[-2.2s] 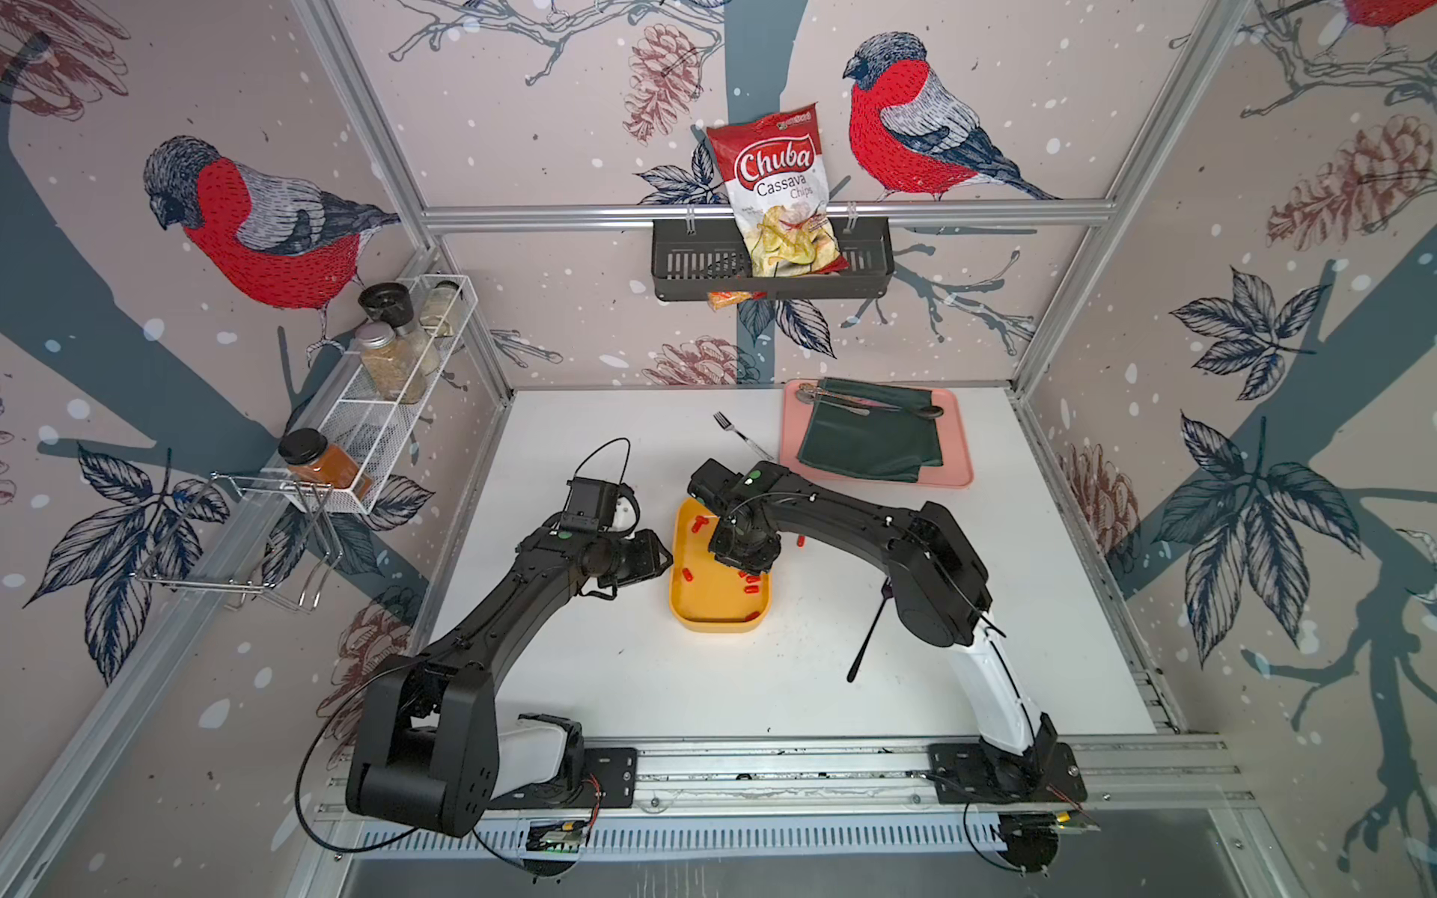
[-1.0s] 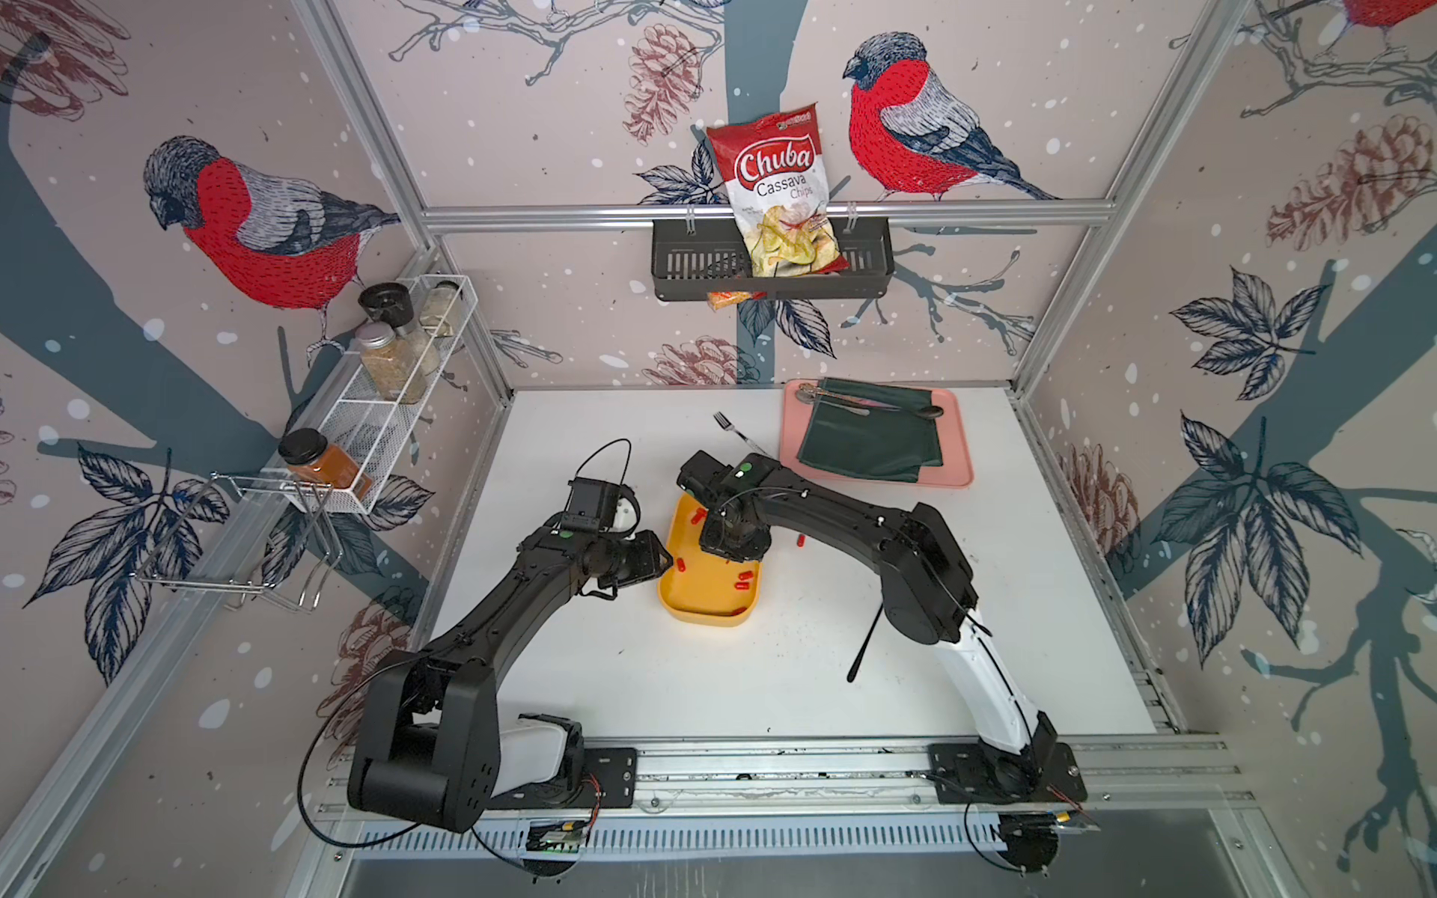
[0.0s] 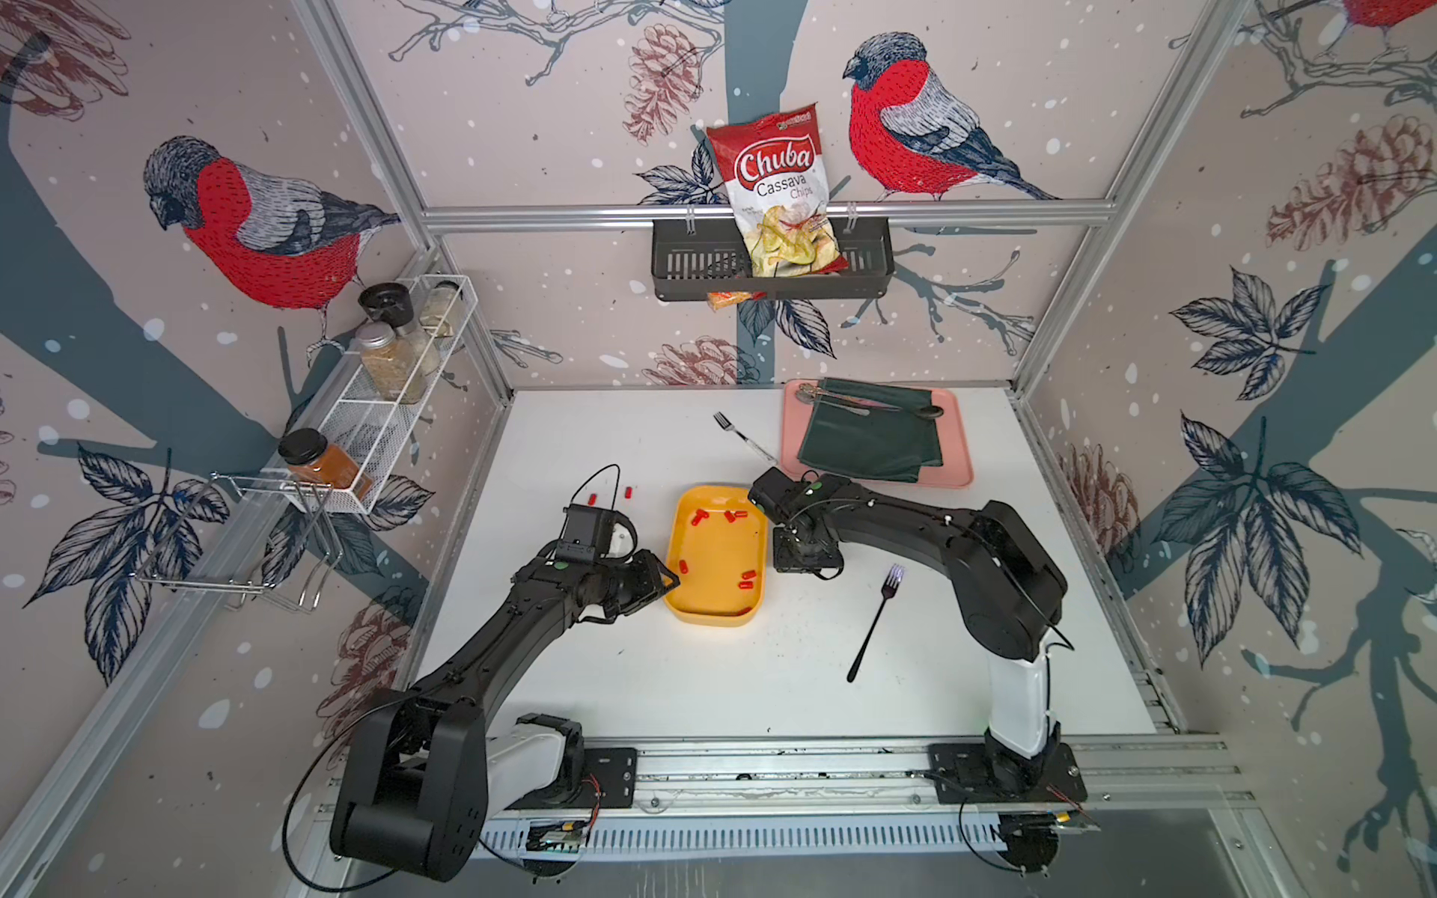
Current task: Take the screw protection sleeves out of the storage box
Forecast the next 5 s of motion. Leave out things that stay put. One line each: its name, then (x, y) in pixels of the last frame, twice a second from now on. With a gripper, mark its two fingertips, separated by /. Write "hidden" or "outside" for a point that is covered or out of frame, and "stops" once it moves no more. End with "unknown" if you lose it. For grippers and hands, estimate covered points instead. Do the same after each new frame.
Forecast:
red screw sleeve: (685, 566) (685, 566) (685, 566) (686, 566) (687, 565) (685, 563) (693, 556) (748, 535) (813, 538) stops
robot's right gripper: (800, 565)/(802, 565) (793, 572)/(807, 572) (768, 540)/(789, 541) (698, 550)/(719, 554) (682, 561)/(700, 563) (676, 565)/(689, 567) (681, 567)/(684, 567) (748, 528)/(751, 528) (822, 543)/(826, 544) stops

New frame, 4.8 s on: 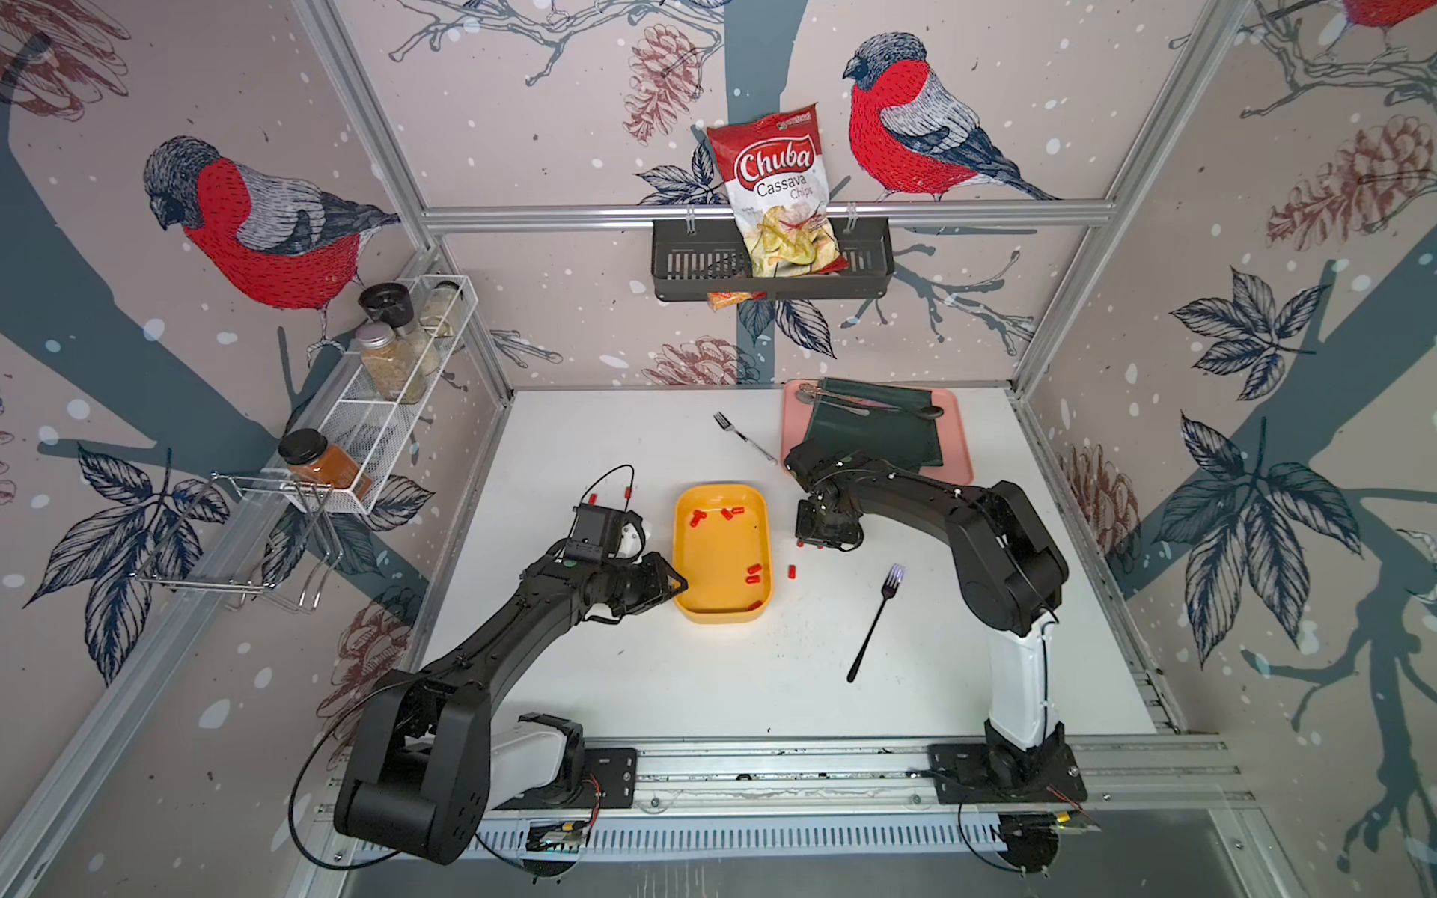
robot's left gripper: (674, 591)/(686, 585) (674, 591)/(686, 585) (666, 552)/(684, 547) (718, 541)/(737, 548) (735, 557)/(751, 564) (739, 561)/(754, 568) (742, 568)/(754, 573) (750, 567)/(758, 570) (753, 560)/(753, 560) (651, 485)/(651, 485) (616, 521)/(616, 521)
robot's right gripper: (816, 541)/(822, 542) (811, 534)/(829, 537) (793, 514)/(813, 520) (802, 520)/(822, 528) (821, 530)/(842, 538) (824, 536)/(845, 545) stops

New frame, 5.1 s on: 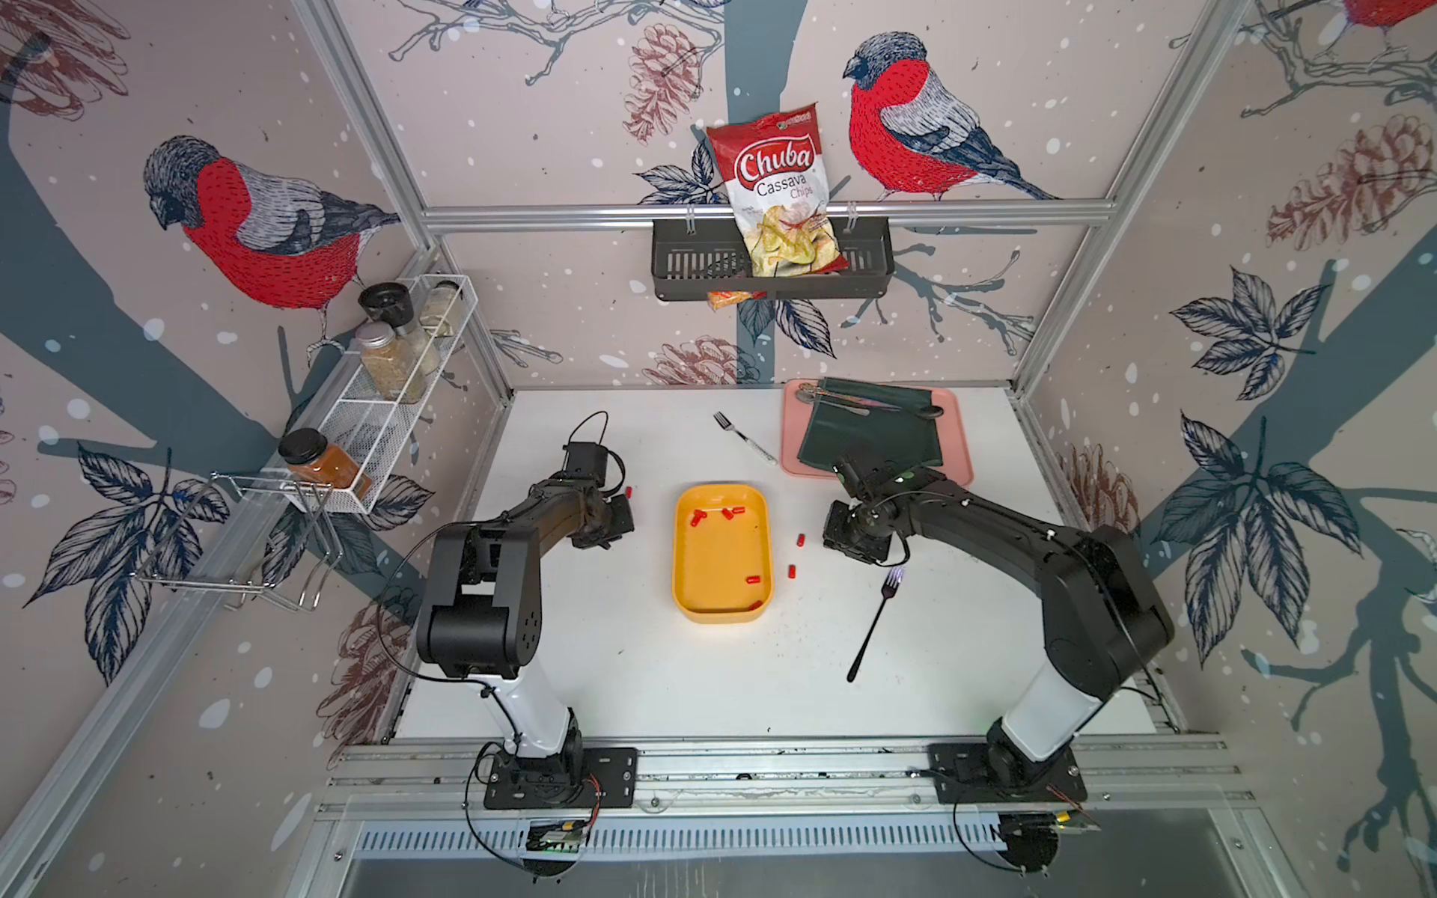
red screw sleeve: (694, 521) (694, 521) (694, 521) (694, 521) hidden hidden hidden hidden (631, 534) hidden hidden
robot's left gripper: (617, 530)/(617, 530) (619, 530)/(627, 528) (620, 513)/(631, 509) (665, 500)/(678, 498) (694, 518)/(706, 520) (691, 520)/(701, 523) (693, 520)/(701, 522) (698, 516)/(698, 516) (667, 493)/(667, 493) (597, 527)/(597, 527) (605, 533)/(606, 533)

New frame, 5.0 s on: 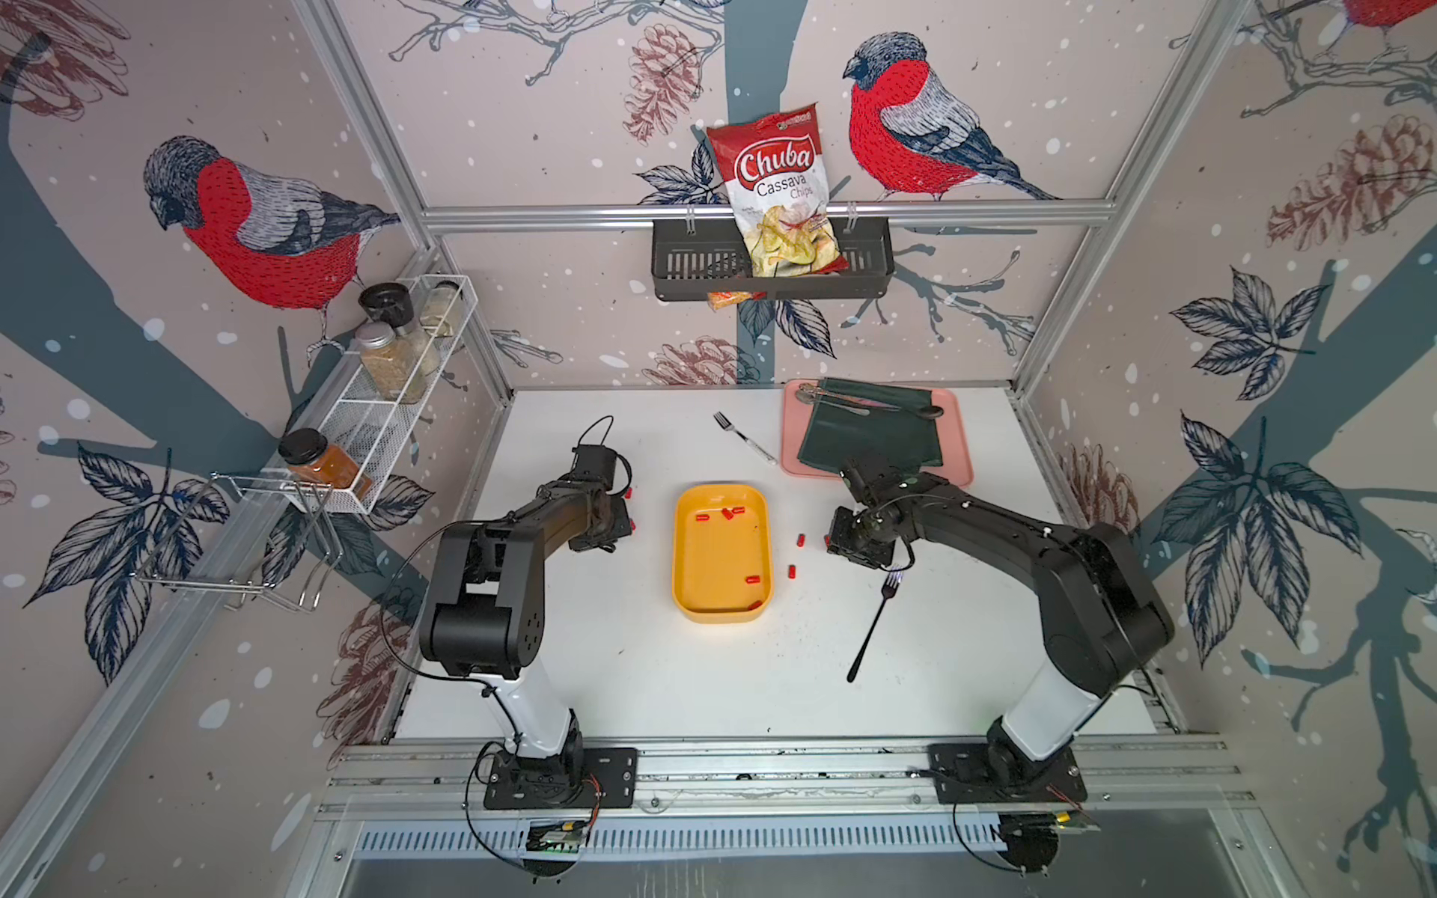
robot's left gripper: (605, 533)/(606, 533) (606, 534)/(615, 532) (605, 521)/(617, 518) (662, 484)/(675, 483) (680, 504)/(690, 502) (673, 548)/(678, 546) stops
robot's right gripper: (829, 549)/(849, 558) (827, 552)/(847, 560) (826, 551)/(846, 559) (823, 544)/(842, 552) (752, 486)/(772, 491) (720, 508)/(739, 509) (715, 511)/(733, 512) (715, 514)/(727, 514) (717, 514)/(719, 514) (721, 533)/(723, 533) (723, 521)/(742, 526)

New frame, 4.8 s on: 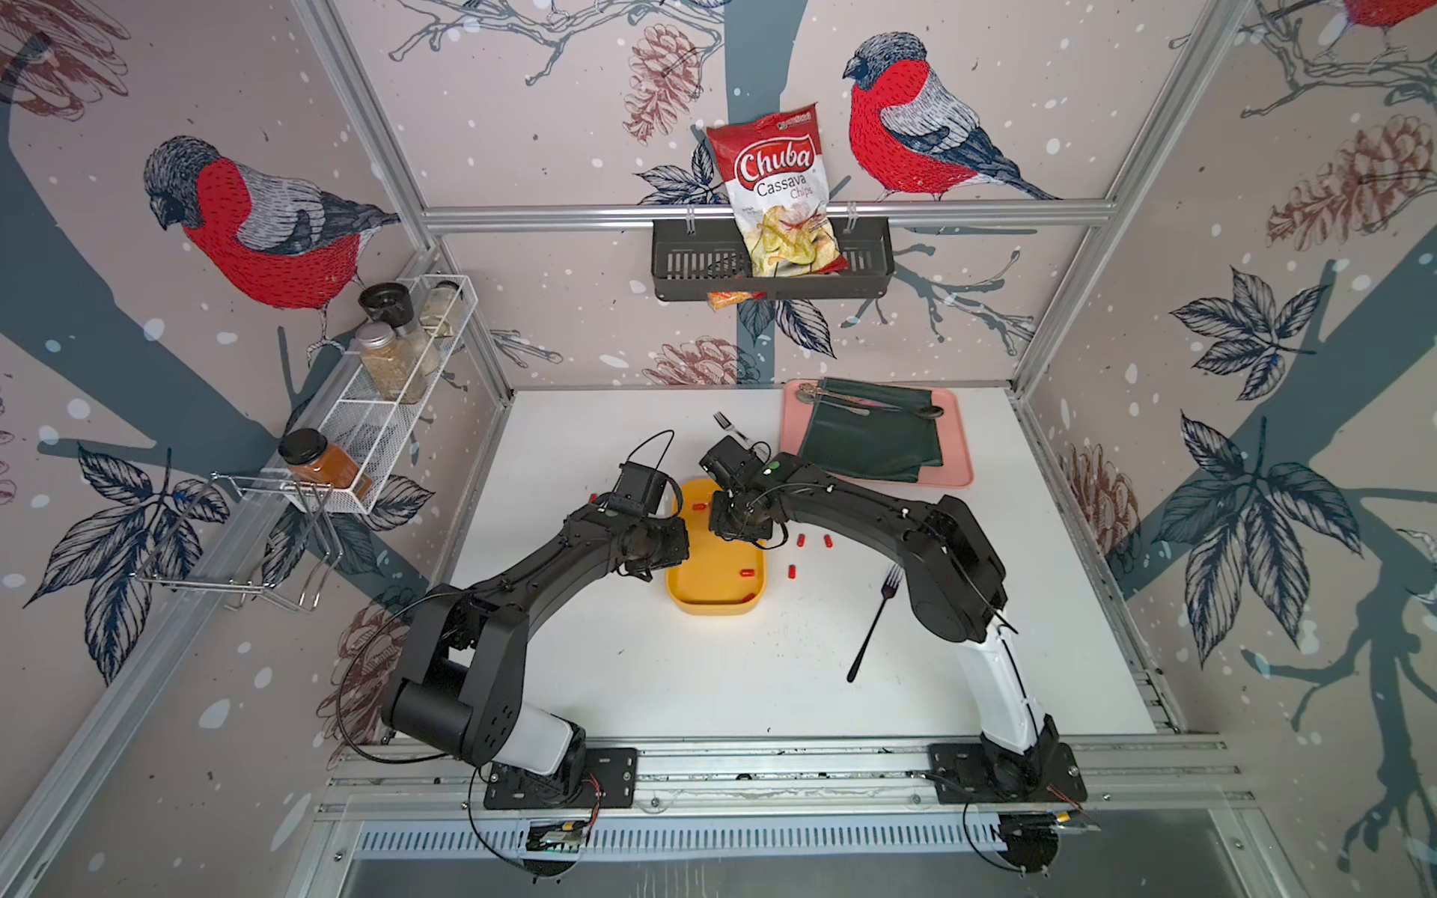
red screw sleeve: (746, 572) (743, 573) (741, 576) (748, 584) (745, 578) (747, 561) (749, 544) (748, 537) (759, 534) hidden hidden
red screw sleeve: (698, 507) (698, 505) (700, 506) (730, 519) (742, 523) (747, 529) (742, 530) (741, 525) hidden hidden hidden
red screw sleeve: hidden (712, 507) (713, 509) (739, 519) (747, 526) (750, 532) (748, 532) (748, 528) hidden hidden hidden
robot's left gripper: (678, 552)/(684, 551) (671, 559)/(682, 556) (652, 566)/(673, 564) (667, 586)/(667, 586) (662, 574)/(665, 574) (664, 571)/(667, 570) (653, 599)/(656, 598) (646, 605)/(666, 593) (672, 596)/(690, 585) stops
robot's right gripper: (720, 528)/(733, 530) (726, 511)/(746, 517) (724, 513)/(743, 518) (726, 506)/(745, 511) (732, 505)/(751, 512) (729, 511)/(748, 519) (713, 500)/(735, 505) (721, 516)/(744, 519) (736, 535)/(760, 537) (749, 537)/(769, 537) (758, 538)/(772, 538)

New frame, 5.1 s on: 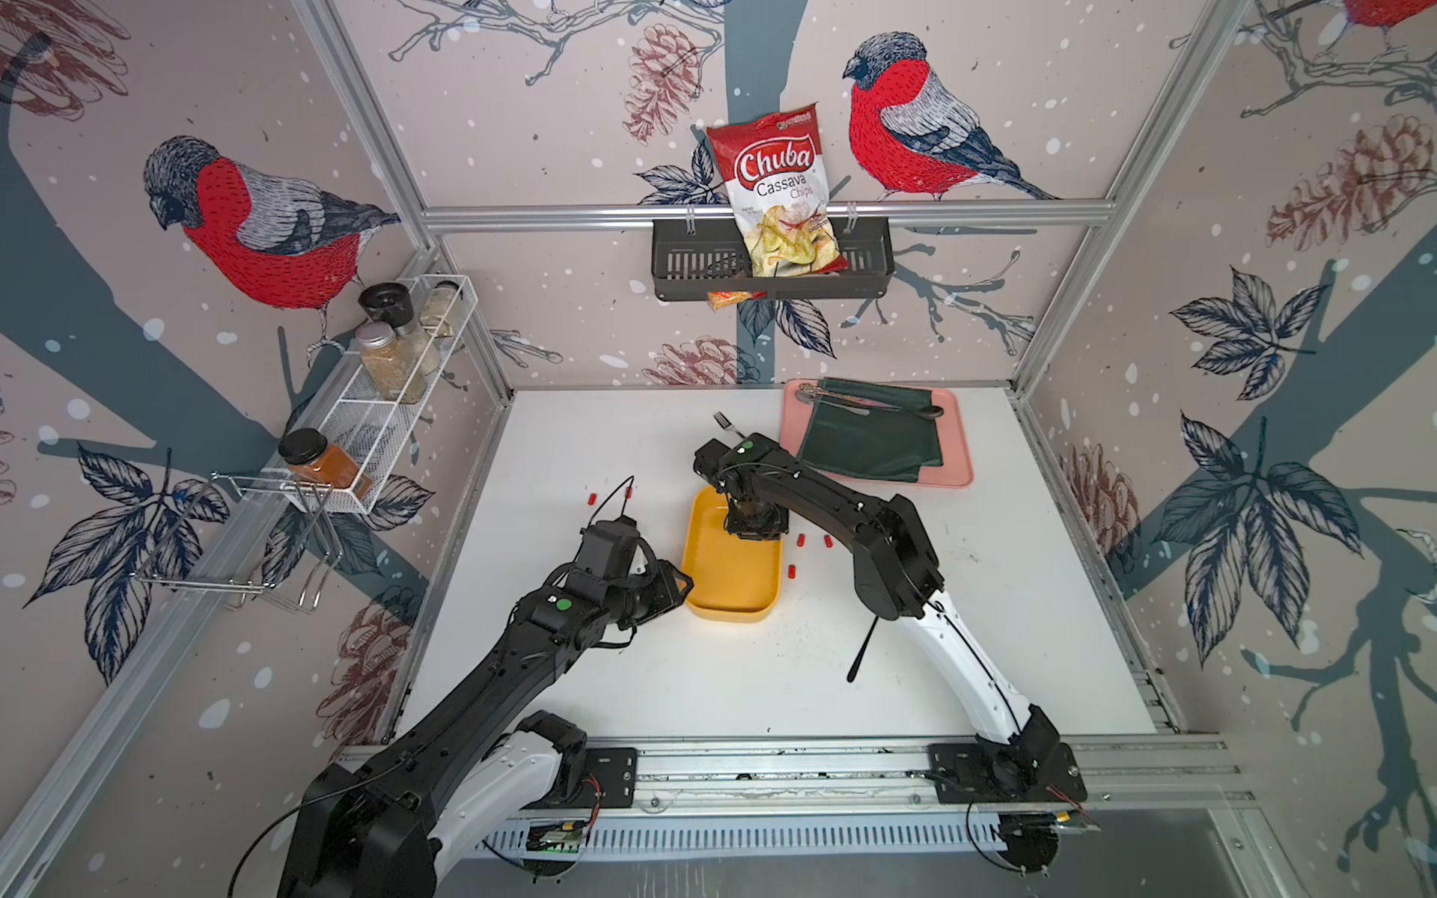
robot's right gripper: (759, 538)/(772, 538) (759, 533)/(762, 533) (818, 536)/(822, 537) (834, 547)/(837, 548) (842, 546)/(848, 546) (839, 538)/(859, 540) (772, 491)/(795, 494) (750, 518)/(772, 522) (758, 527)/(775, 530) (760, 532)/(772, 533) (755, 530)/(757, 530)

